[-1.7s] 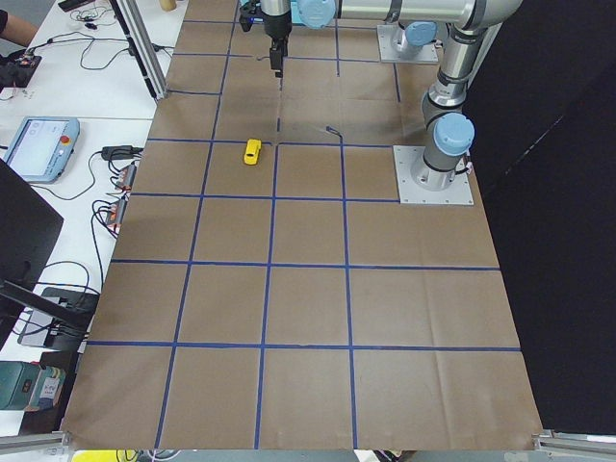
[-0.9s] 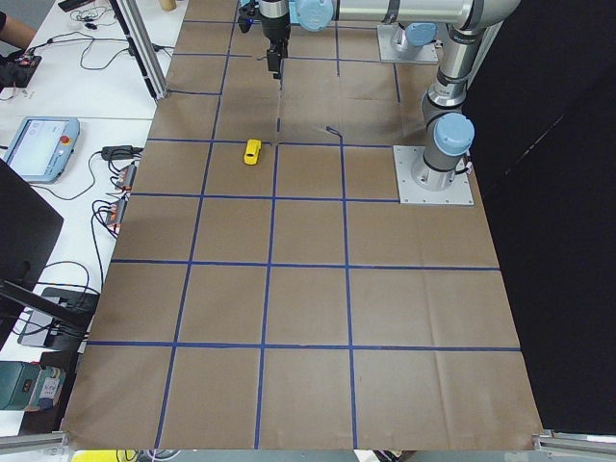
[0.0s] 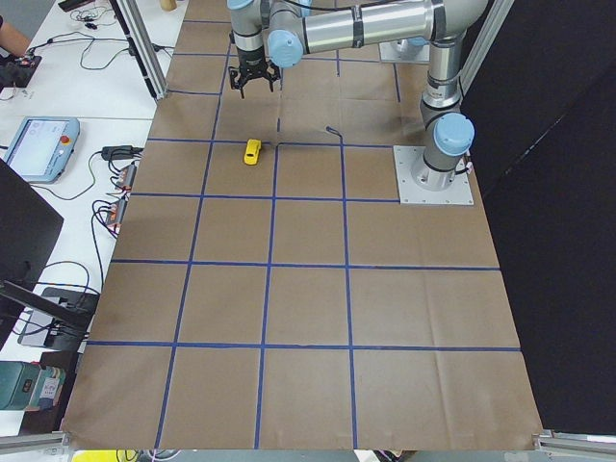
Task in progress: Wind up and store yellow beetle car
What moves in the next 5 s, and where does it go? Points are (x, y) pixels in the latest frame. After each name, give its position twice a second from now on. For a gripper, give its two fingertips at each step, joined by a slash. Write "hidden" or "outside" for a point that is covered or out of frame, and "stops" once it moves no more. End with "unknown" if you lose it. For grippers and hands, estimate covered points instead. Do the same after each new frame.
robot's left gripper: (244, 98)/(271, 91) (236, 119)/(262, 119) (234, 136)/(259, 136) (237, 145)/(261, 146) (239, 149)/(261, 150) (245, 151)/(256, 151) (245, 144)/(255, 144) (246, 140)/(256, 139) (247, 143)/(257, 142) stops

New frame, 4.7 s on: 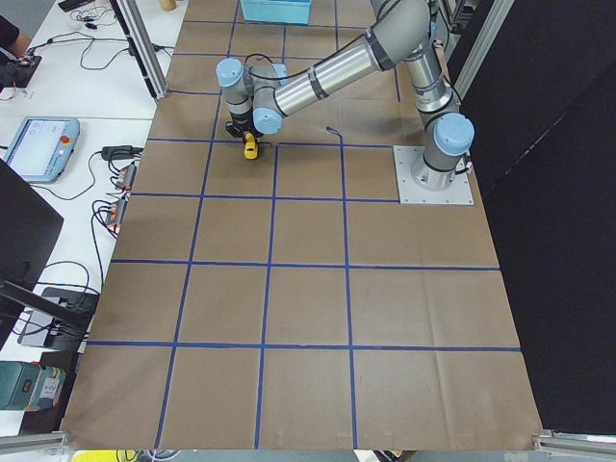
yellow toy beetle car: (250, 146) (249, 148) (248, 149) (247, 151) (246, 154) (246, 157) (245, 160) (244, 162) (243, 164) stops
robot's left gripper: (247, 145)/(257, 145) (246, 146)/(256, 145) (245, 147)/(255, 147) (244, 151)/(254, 150) (243, 153)/(253, 152) (242, 157)/(252, 156) (241, 158)/(252, 158) (240, 161)/(251, 161) (240, 164)/(250, 164) stops

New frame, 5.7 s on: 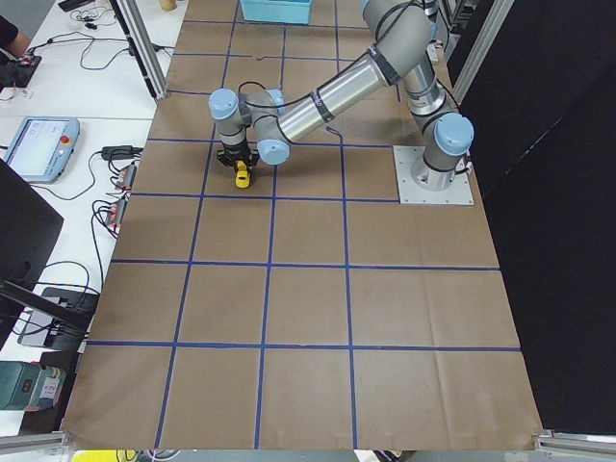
yellow toy beetle car: (242, 174) (242, 177) (242, 180) (241, 183) (241, 187) (241, 190) (241, 191) (247, 156) (257, 105) hidden hidden
robot's left gripper: (238, 172)/(249, 172) (238, 176)/(249, 176) (238, 179)/(249, 179) (238, 183)/(248, 183) (237, 186)/(248, 186) (237, 188)/(248, 188) (237, 190)/(248, 190) (230, 185)/(250, 185) (234, 140)/(260, 135) (251, 101)/(270, 86) (268, 87)/(273, 68)

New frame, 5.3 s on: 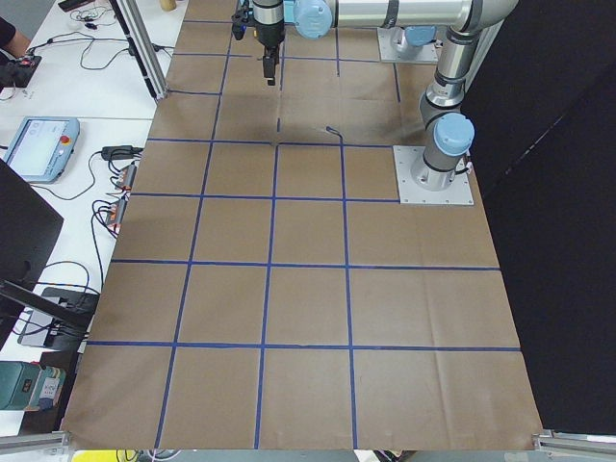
robot's right gripper: outside outside (278, 5)/outside (274, 18)/(257, 13) (271, 23)/(254, 18) (267, 29)/(249, 24) (266, 33)/(248, 29) (262, 36)/(252, 33) (259, 24)/(250, 21) outside outside

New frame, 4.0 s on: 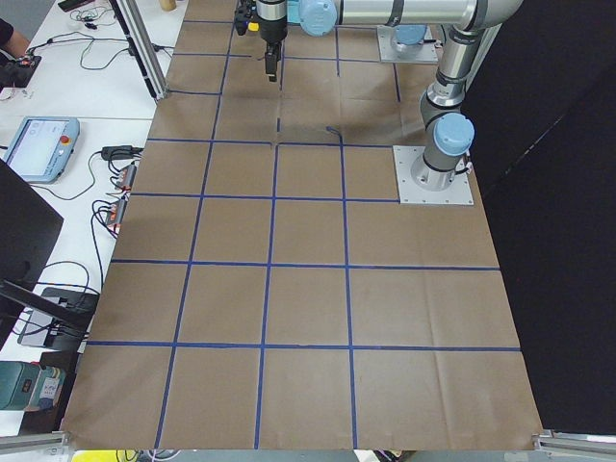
robot's right gripper: (259, 22)/(250, 20) outside outside outside outside outside (280, 5)/(282, 0) outside outside outside outside

